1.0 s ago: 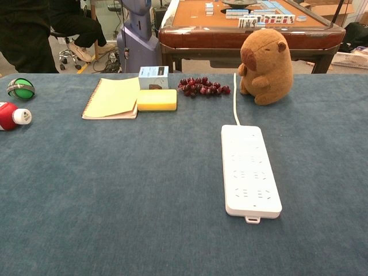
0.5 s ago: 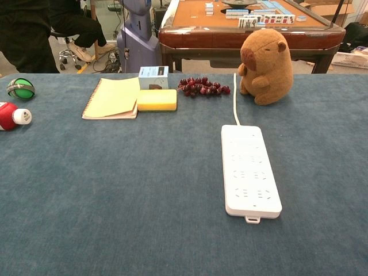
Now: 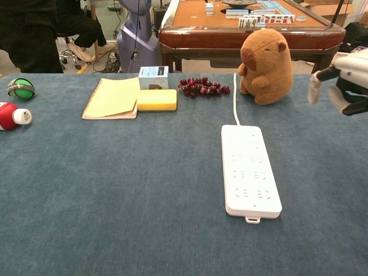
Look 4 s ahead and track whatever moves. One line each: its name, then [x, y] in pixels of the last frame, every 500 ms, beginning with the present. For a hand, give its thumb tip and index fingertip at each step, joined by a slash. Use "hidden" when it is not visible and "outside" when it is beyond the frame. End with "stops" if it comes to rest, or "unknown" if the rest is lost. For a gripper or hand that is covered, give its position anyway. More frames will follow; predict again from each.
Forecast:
robot hand: [332, 89]/[313, 102] [271, 94]/[262, 109] [258, 108]/[251, 122] [252, 116]/[246, 129] [248, 120]/[244, 133] [247, 121]/[243, 135] [247, 122]/[244, 136] outside outside

